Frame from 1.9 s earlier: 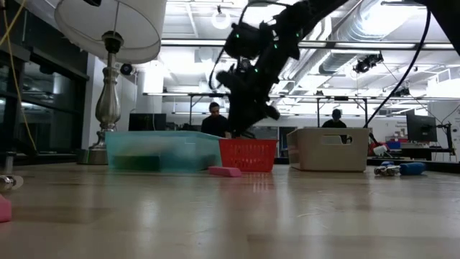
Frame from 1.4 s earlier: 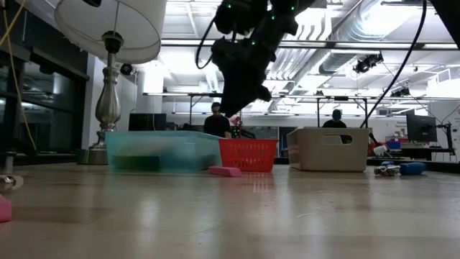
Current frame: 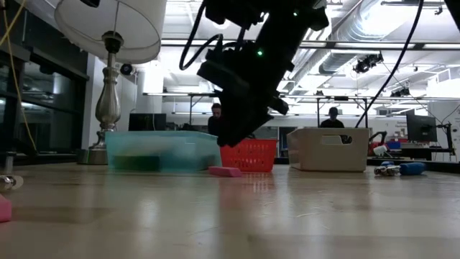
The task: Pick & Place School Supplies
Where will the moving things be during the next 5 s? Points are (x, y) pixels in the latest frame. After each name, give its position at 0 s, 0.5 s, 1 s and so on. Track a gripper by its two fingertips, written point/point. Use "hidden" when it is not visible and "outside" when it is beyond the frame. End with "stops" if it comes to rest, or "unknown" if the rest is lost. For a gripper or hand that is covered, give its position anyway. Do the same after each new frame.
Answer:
pink eraser: (225, 171) (225, 171) (225, 171) (225, 171) (226, 172) (225, 171) (225, 171) (220, 163) (208, 130) (225, 128) (241, 127)
robot's right gripper: (220, 145)/(229, 145) (215, 146)/(228, 146) (214, 154)/(227, 152) (223, 175)/(236, 173) (219, 177)/(231, 176) (221, 178)/(230, 177) (221, 178)/(229, 178) (217, 172)/(224, 172) (207, 125)/(213, 127) (229, 122)/(234, 123) (236, 128)/(241, 128)

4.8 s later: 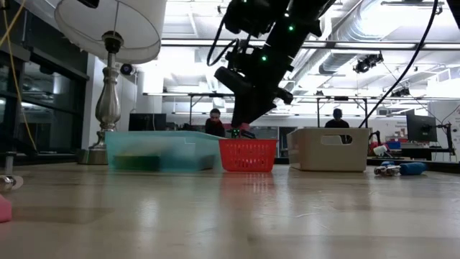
pink eraser: (236, 127) (245, 131) (249, 137) hidden hidden hidden hidden hidden hidden hidden hidden
robot's left gripper: outside outside outside outside outside outside outside outside outside outside (49, 21)/outside
robot's right gripper: (234, 126)/(239, 126) (240, 130)/(245, 130) (244, 142)/(249, 142) (240, 144)/(246, 144) (240, 144)/(245, 145) (238, 144)/(247, 145) (235, 141)/(243, 143) (227, 133)/(235, 136) (216, 88)/(222, 94) (193, 35)/(199, 47) (202, 37)/(209, 52)

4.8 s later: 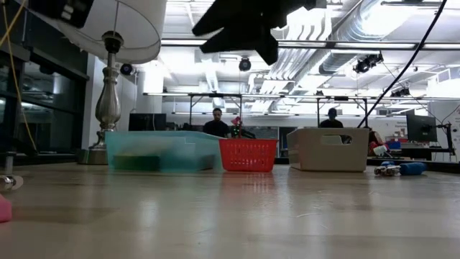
pink eraser: (3, 209) (3, 209) (3, 209) (3, 209) (3, 209) (3, 209) (3, 209) (3, 209) (3, 209) (6, 209) (26, 197)
robot's left gripper: outside (41, 64)/outside outside (13, 144)/outside (41, 148)/outside (38, 188)/outside (40, 196)/outside (6, 207)/outside outside outside outside
robot's right gripper: (194, 32)/(200, 47) (208, 29)/(216, 46) (217, 13)/(225, 34) outside/(240, 12) outside/(249, 1) outside/(249, 1) outside/(251, 2) outside/(252, 0) outside/(252, 1) outside/(252, 0) outside

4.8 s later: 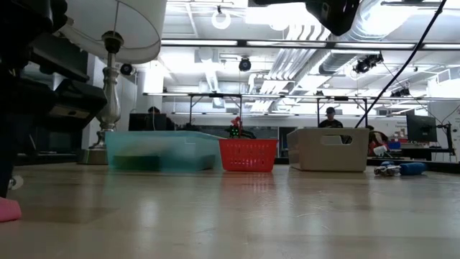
pink eraser: (7, 209) (55, 179) (102, 149) (149, 119) (181, 114) (212, 109) (236, 107) (246, 127) hidden hidden hidden
robot's left gripper: outside outside (53, 138)/(20, 141) (139, 119)/(125, 122) (187, 115)/(180, 118) (210, 109)/(207, 110) (229, 100)/(227, 99) (237, 127)/(236, 127) (239, 137)/(238, 138) (235, 145)/(234, 145) (237, 144)/(235, 145)
robot's right gripper: outside outside outside outside/(258, 1) outside/(260, 5) outside/(277, 2) outside/(278, 1) outside stops

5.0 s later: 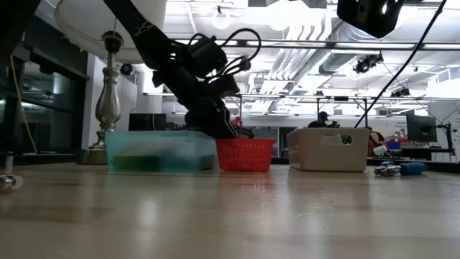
robot's left gripper: (237, 144)/(235, 145) (246, 133)/(245, 134) (231, 93)/(229, 89) (211, 58)/(202, 48) (106, 64)/(81, 50) outside outside outside outside outside outside
robot's right gripper: outside outside (295, 18)/(300, 43) (298, 69)/(303, 83) (290, 59)/(294, 75) (291, 57)/(295, 74) (304, 45)/(306, 64) (311, 38)/(312, 59) (309, 32)/(309, 55) (307, 29)/(308, 53) (311, 27)/(311, 51)

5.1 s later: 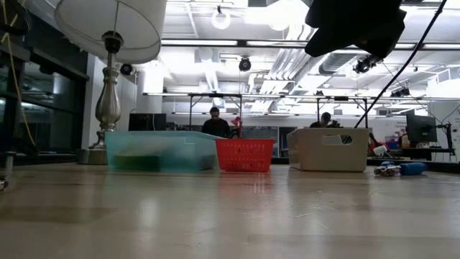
blue-handled metal can opener: (2, 183) (2, 183) (10, 161) (18, 139) (45, 72) (70, 9) hidden hidden hidden hidden hidden
robot's right gripper: (311, 27)/(311, 51) (311, 27)/(311, 51) (311, 27)/(311, 51) (311, 26)/(311, 51) (309, 25)/(309, 50) outside/(278, 13) outside outside outside outside outside

